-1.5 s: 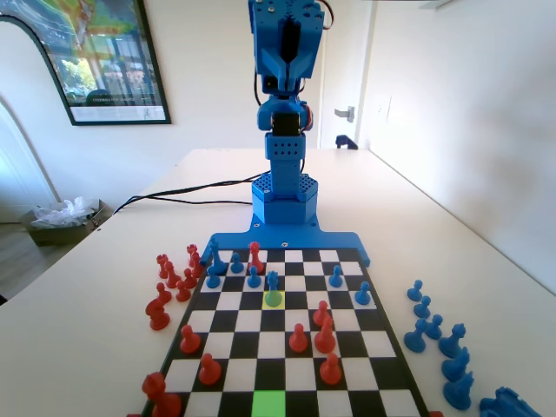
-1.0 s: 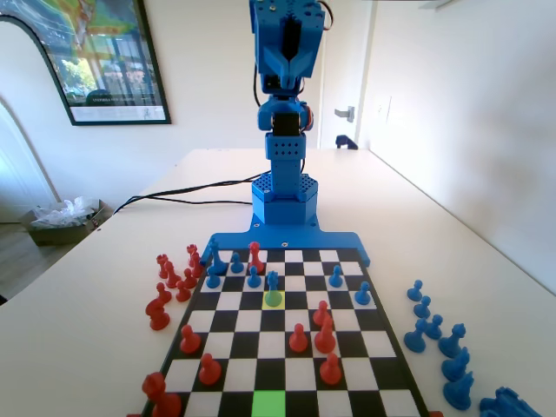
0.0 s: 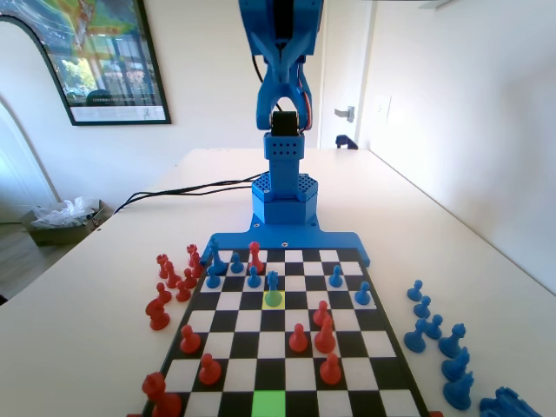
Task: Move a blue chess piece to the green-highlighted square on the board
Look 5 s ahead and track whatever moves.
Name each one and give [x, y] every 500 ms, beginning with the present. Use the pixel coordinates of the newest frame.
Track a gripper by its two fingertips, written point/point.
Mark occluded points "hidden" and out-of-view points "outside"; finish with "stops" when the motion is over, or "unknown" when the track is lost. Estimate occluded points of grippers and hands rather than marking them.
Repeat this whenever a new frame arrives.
blue chess queen: [274, 290] [274, 290] [274, 290] [274, 290] [274, 290] [274, 290] [274, 290] [274, 290] [274, 290] [274, 290] [274, 278]
gripper: [273, 116]/[273, 116] [263, 182]/[263, 182] [264, 229]/[272, 229] [272, 263]/[281, 263] [274, 281]/[285, 281] [264, 286]/[277, 286] [270, 294]/[283, 294] [270, 301]/[282, 301] [269, 307]/[281, 307] [268, 310]/[274, 310] [269, 287]/[275, 287]

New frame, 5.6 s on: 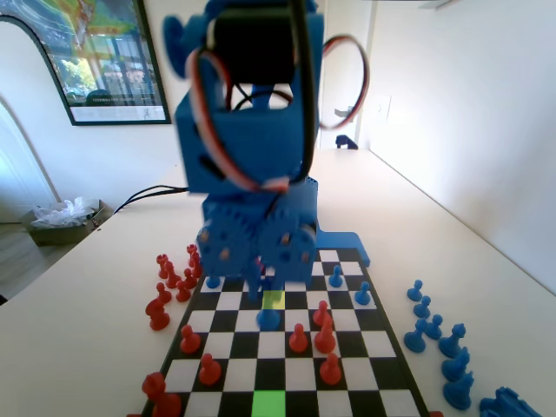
blue chess queen: [268, 307] [252, 358] [259, 375] [267, 392] [268, 397] stops
gripper: [263, 319]/[270, 320] [247, 369]/[255, 370] [257, 411]/[266, 412] [261, 409]/[269, 410] [261, 414]/[269, 415] outside outside [269, 341]/[278, 342] [276, 169]/[277, 169] [289, 110]/[289, 110] [284, 131]/[284, 131]

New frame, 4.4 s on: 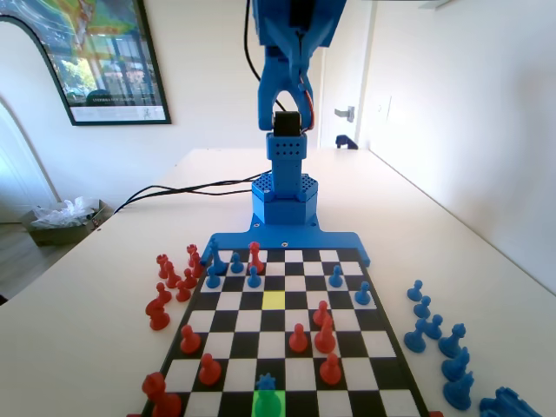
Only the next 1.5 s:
gripper: [291, 110]/[291, 110] [284, 130]/[285, 130] [284, 121]/[284, 121] [278, 110]/[278, 110]

